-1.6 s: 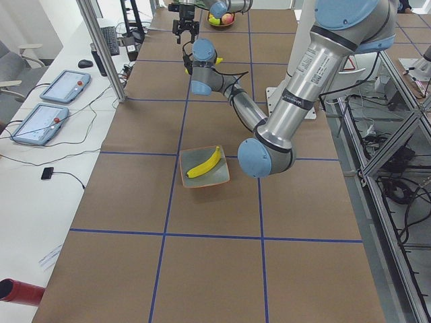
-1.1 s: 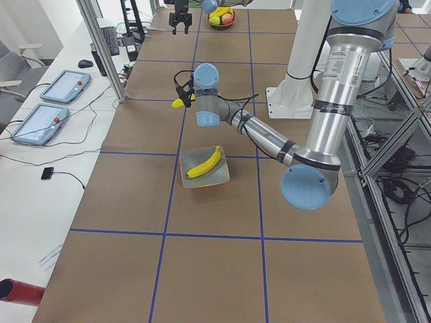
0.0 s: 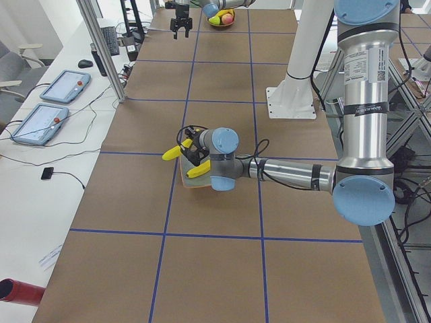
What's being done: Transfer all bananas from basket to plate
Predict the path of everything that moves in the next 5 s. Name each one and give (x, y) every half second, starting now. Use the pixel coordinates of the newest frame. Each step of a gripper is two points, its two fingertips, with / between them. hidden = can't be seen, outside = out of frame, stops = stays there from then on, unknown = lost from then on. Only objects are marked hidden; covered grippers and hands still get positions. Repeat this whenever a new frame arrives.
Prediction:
yellow banana: (182, 146) (192, 155) (199, 162) (202, 166) (205, 170) (206, 171) stops
robot's left gripper: (194, 142)/(188, 136) (203, 148)/(197, 143) (210, 156)/(204, 150) (212, 159)/(206, 153) (214, 163)/(205, 155) (217, 165)/(203, 153) (211, 156)/(197, 143) (194, 153)/(181, 139) (183, 148)/(172, 132) (181, 144)/(170, 128) (181, 144)/(169, 127)
robot's right gripper: (176, 39)/(186, 37) (176, 40)/(187, 38) (177, 41)/(187, 39) (178, 41)/(188, 39) (178, 41)/(188, 39) (178, 41)/(188, 39) (178, 36)/(187, 34) (184, 29)/(190, 25) (197, 16)/(199, 10) (204, 10)/(206, 3) (212, 12)/(212, 5)

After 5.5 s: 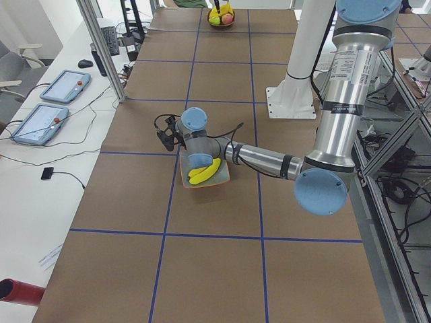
yellow banana: (220, 12) (220, 12) (220, 12) (220, 12) (220, 12) (219, 12) (218, 12) (217, 8) (206, 13) (194, 21) (188, 31)
robot's left gripper: (181, 144)/(170, 128) (181, 144)/(170, 127) (181, 144)/(170, 127) (181, 144)/(170, 127) (181, 144)/(170, 127) (181, 144)/(170, 127) (181, 144)/(170, 127) (181, 144)/(170, 128) (180, 145)/(170, 128) (178, 147)/(170, 129) (178, 136)/(171, 118)
robot's right gripper: (219, 13)/(218, 6) (222, 13)/(221, 8) (223, 14)/(222, 9) (224, 14)/(222, 10) (224, 14)/(223, 11) (224, 14)/(223, 12) (222, 14)/(221, 11) (221, 9)/(220, 6) (214, 3)/outside (196, 11)/(194, 9) (195, 32)/(192, 31)

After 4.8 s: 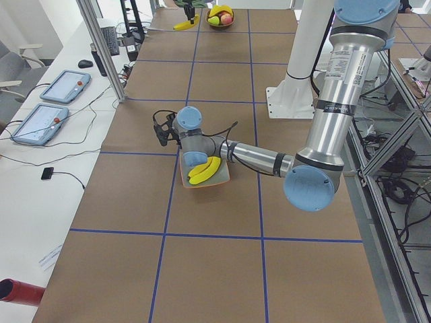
yellow banana: (187, 25) (191, 42) (195, 59) (198, 69) (198, 72) hidden hidden hidden hidden hidden hidden
robot's left gripper: (178, 142)/(170, 125) (180, 120)/(174, 102) (185, 103)/(178, 85) (191, 102)/(184, 85) (195, 97)/(188, 80) (201, 89)/(194, 72) (203, 87)/(198, 70) (204, 86)/(198, 70) (204, 86)/(199, 71) (204, 86)/(199, 72) (205, 86)/(200, 74)
robot's right gripper: (193, 24)/(190, 22) (200, 42)/(197, 42) (204, 61)/(201, 60) (205, 72)/(202, 69) (208, 76)/(204, 72) (211, 79)/(207, 74) stops

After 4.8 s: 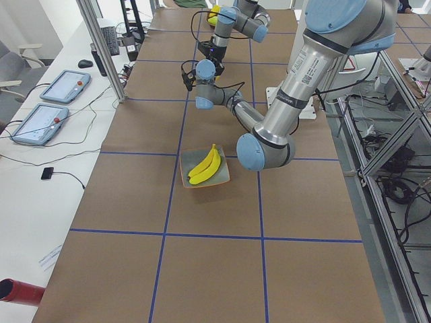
yellow banana: hidden hidden hidden hidden hidden (199, 97) (194, 107) (189, 127) (185, 143) (186, 149) (188, 152)
robot's left gripper: (204, 86)/(200, 73) (204, 85)/(200, 75) (205, 85)/(201, 77) (205, 86)/(201, 78) (204, 88)/(201, 80) (202, 99)/(199, 92) (192, 117)/(188, 108) (187, 139)/(184, 130) (184, 153)/(181, 144) (185, 157)/(181, 149) (187, 161)/(183, 152)
robot's right gripper: (212, 80)/(209, 76) (213, 80)/(209, 76) (213, 80)/(209, 76) (215, 81)/(208, 72) (215, 76)/(208, 69) (206, 61)/(200, 55) (197, 48)/(193, 43) stops

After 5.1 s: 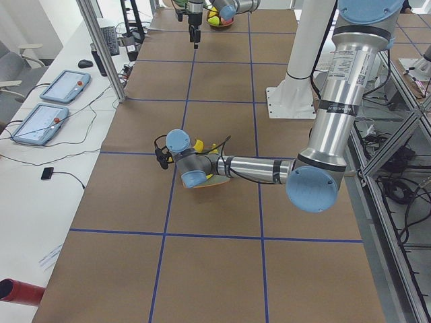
yellow banana: (188, 153) (192, 159) (195, 164) stops
robot's left gripper: (187, 161)/(183, 152) (188, 164)/(180, 147) (186, 159)/(178, 142) (180, 151)/(173, 133) (178, 147)/(171, 129) stops
robot's right gripper: (196, 49)/(192, 42) (195, 49)/(192, 42) (194, 45)/(190, 38) (194, 26)/(190, 18) (200, 6)/outside (217, 6)/outside (228, 6)/outside (227, 6)/outside (226, 6)/outside (227, 8)/(228, 2) (228, 10)/(229, 4)

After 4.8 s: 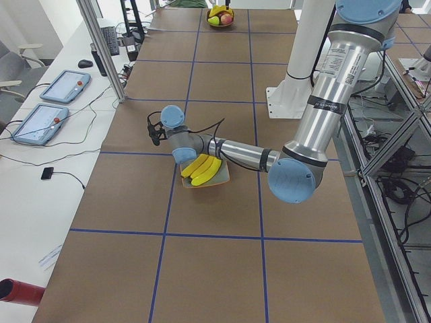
curved yellow banana: (222, 9) (221, 9) (220, 9) (219, 8) (217, 8) hidden hidden hidden hidden (181, 29) (185, 44)
robot's left gripper: (179, 144)/(172, 127) (179, 144)/(172, 127) (179, 145)/(173, 127) (180, 145)/(173, 128) (180, 145)/(173, 128) (181, 147)/(174, 130) (181, 147)/(175, 130) (182, 147)/(175, 130) (182, 146)/(176, 129) (179, 133)/(171, 117) (175, 114)/(165, 99)
robot's right gripper: (228, 9)/(229, 3) (228, 11)/(229, 5) (228, 11)/(228, 6) (227, 11)/(228, 8) (224, 7)/(224, 4) outside outside outside (186, 0)/outside (186, 27)/(187, 25) (191, 42)/(193, 41)

